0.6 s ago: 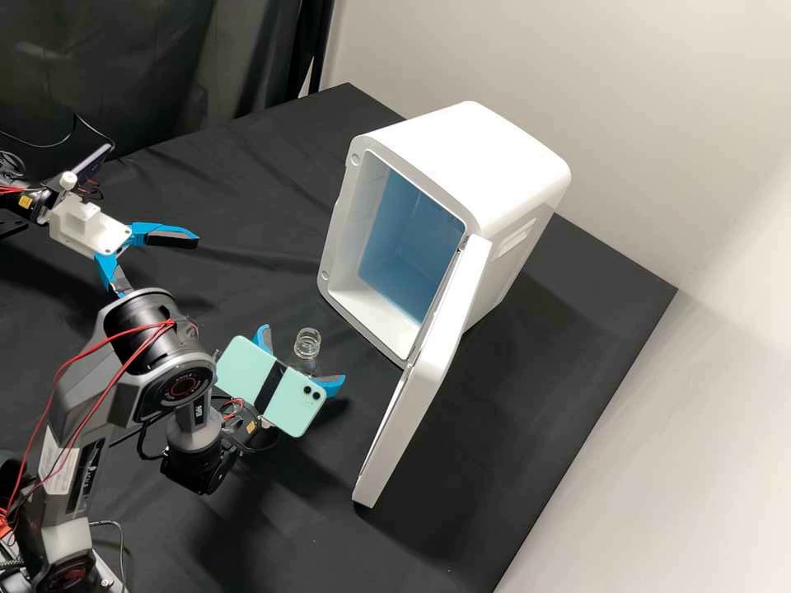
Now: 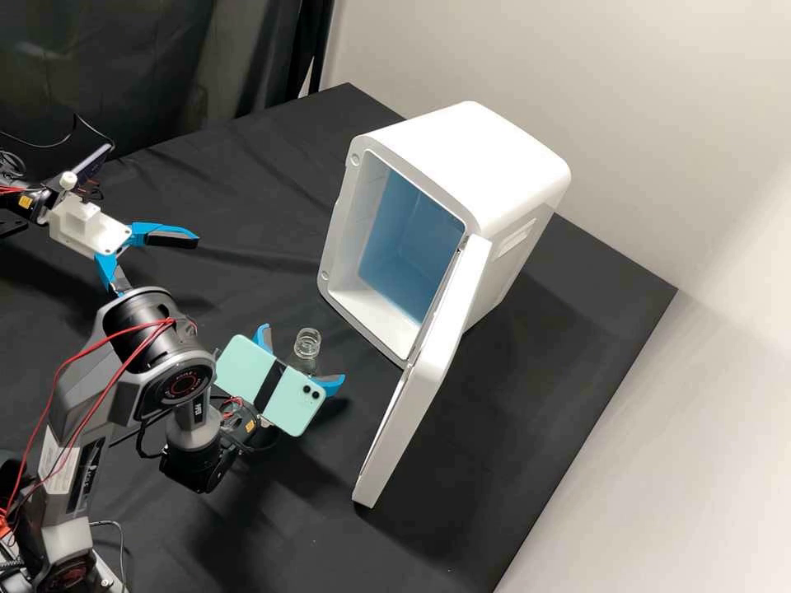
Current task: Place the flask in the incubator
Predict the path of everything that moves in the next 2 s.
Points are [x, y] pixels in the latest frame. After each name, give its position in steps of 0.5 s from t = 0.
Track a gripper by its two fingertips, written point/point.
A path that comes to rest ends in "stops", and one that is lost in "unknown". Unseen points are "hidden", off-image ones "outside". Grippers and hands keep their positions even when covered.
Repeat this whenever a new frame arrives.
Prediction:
right gripper: [267, 325]/[345, 377] [274, 327]/[340, 372] [285, 331]/[336, 367] [288, 333]/[334, 364] [291, 334]/[331, 362]

